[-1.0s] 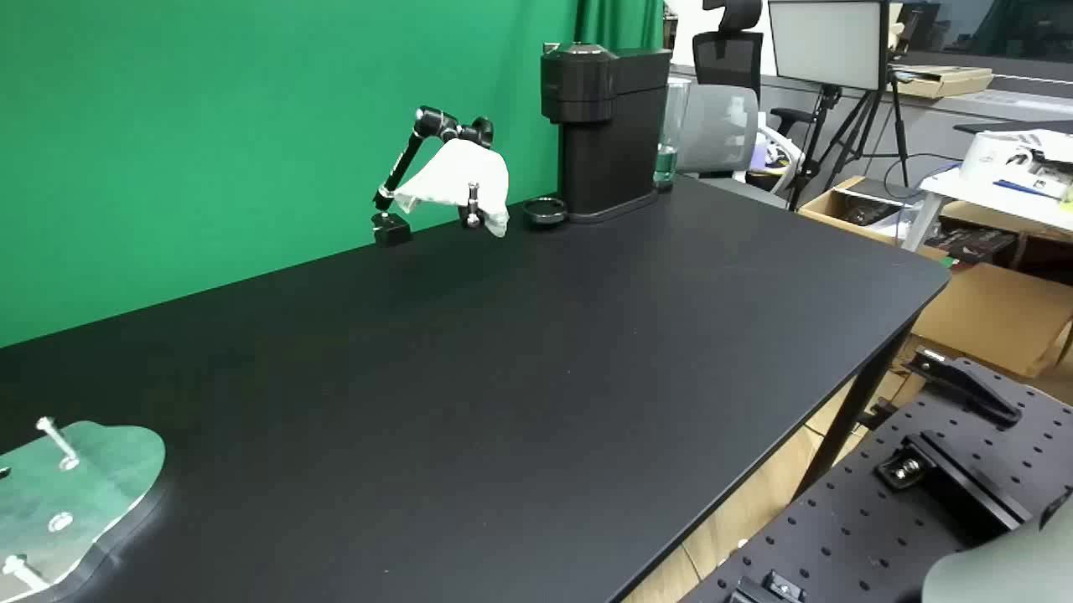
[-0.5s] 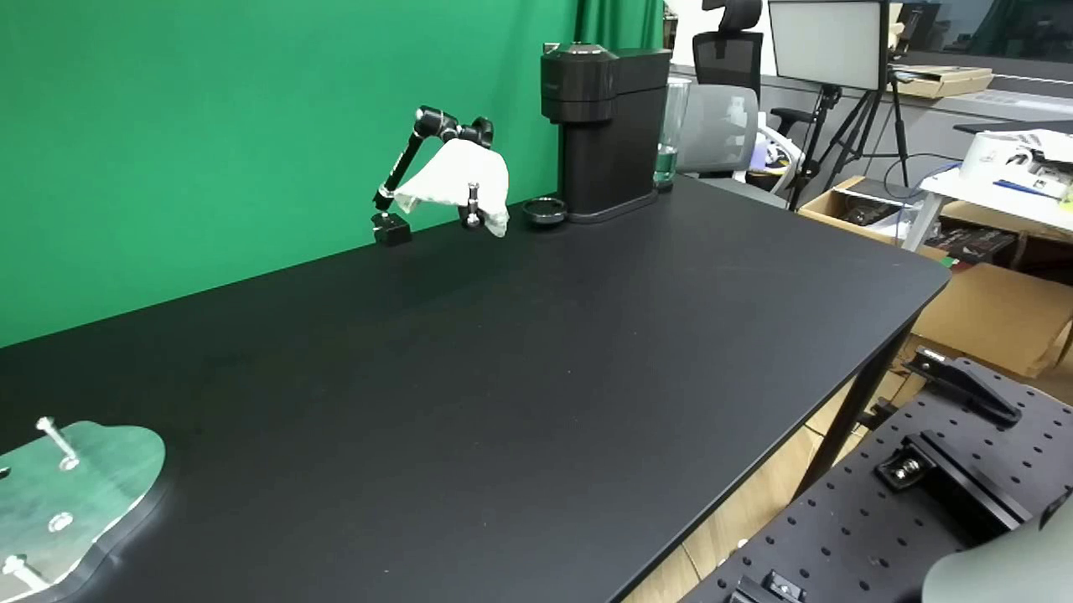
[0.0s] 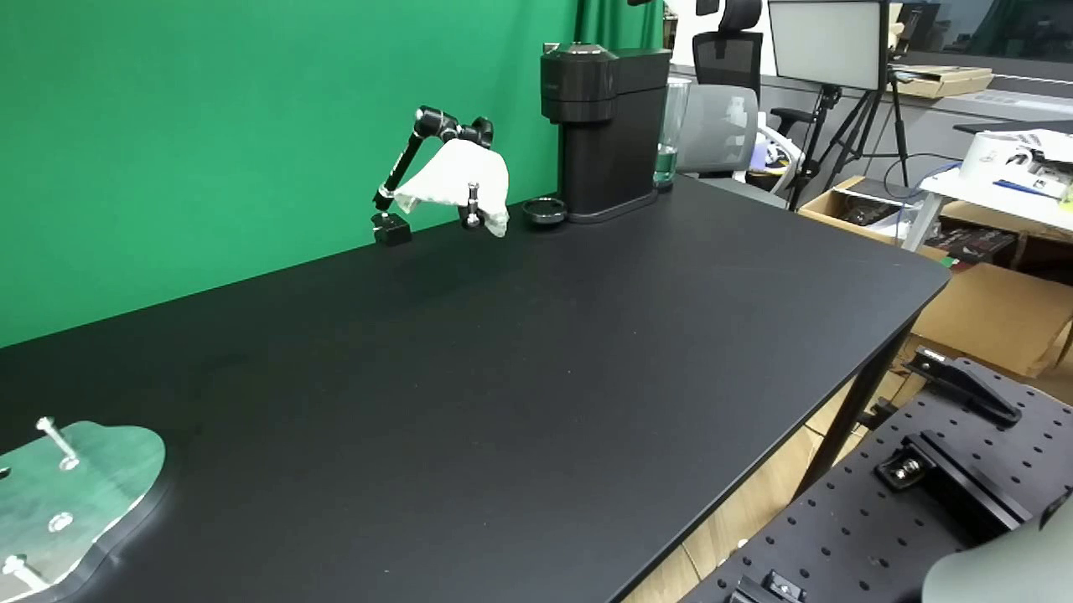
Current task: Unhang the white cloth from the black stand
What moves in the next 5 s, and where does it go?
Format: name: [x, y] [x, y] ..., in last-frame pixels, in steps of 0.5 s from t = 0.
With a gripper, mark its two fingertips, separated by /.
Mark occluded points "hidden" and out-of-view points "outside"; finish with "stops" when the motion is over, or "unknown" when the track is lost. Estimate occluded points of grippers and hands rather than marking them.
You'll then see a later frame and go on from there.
black robot gripper: outside [556, 73]/[621, 68] [488, 157]/[552, 141] [465, 158]/[531, 146] [454, 166]/[521, 157] [463, 183]/[528, 175] [471, 199]/[535, 194] [452, 185]/[514, 177] [455, 187]/[500, 183] [458, 188]/[479, 183] [468, 181]/[473, 181]

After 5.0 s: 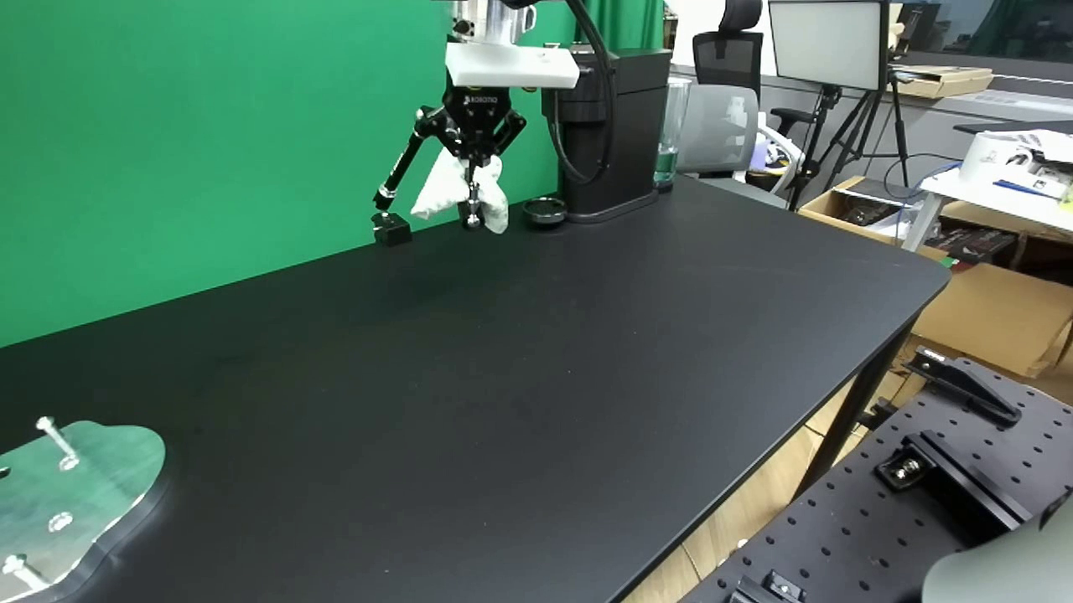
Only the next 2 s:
white cloth: [463, 188] [493, 181] [549, 187] [565, 273] [565, 312]
black robot gripper: [468, 181]/[473, 181] [501, 171]/[506, 171] [540, 166]/[545, 166] [552, 161]/[601, 153] [556, 165]/[630, 143]

